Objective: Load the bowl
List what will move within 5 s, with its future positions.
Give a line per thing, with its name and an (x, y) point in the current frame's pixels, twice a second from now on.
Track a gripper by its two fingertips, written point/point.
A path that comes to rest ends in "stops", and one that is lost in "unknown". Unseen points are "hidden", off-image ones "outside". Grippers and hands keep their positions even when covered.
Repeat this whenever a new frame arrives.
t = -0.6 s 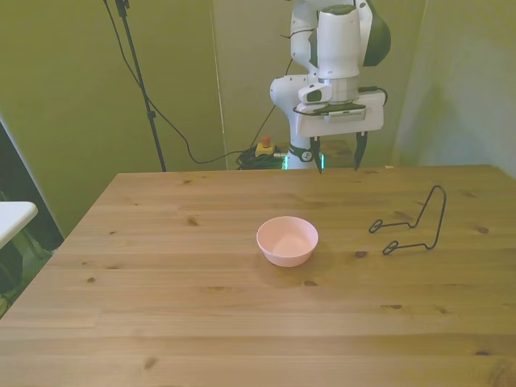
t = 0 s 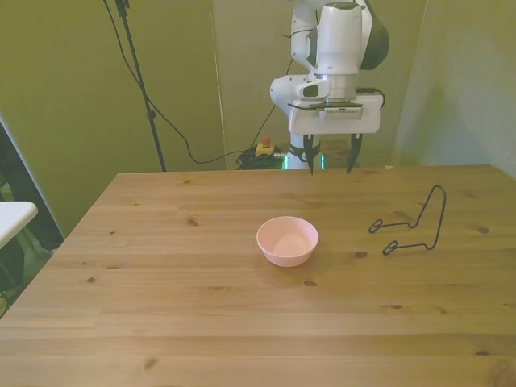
pink plastic bowl: (287, 241) (287, 241) (287, 241) (287, 241) (287, 241) (286, 241) (282, 241) (306, 228) (373, 194) (402, 194) (411, 200)
gripper: (312, 171)/(346, 170) (305, 187)/(343, 190) (301, 217)/(340, 221) (292, 234)/(330, 240) (286, 242)/(323, 247) (295, 245)/(315, 248) (302, 246)/(308, 246) (335, 220)/(335, 220) (396, 184)/(396, 184) (422, 175)/(422, 175) (424, 180)/(424, 180)

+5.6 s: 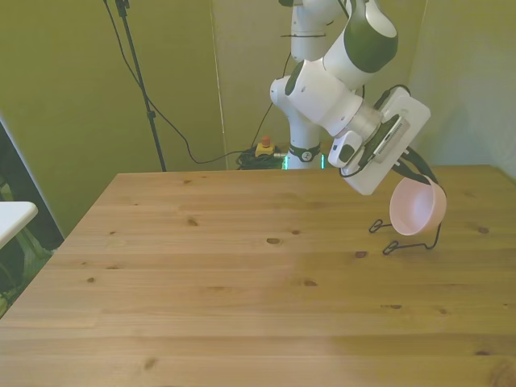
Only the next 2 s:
pink plastic bowl: (418, 206) (417, 211) (415, 213) stops
gripper: (431, 183)/(431, 183) (430, 188)/(430, 188) (427, 191)/(427, 191) (426, 193)/(426, 193) (422, 197)/(429, 188)

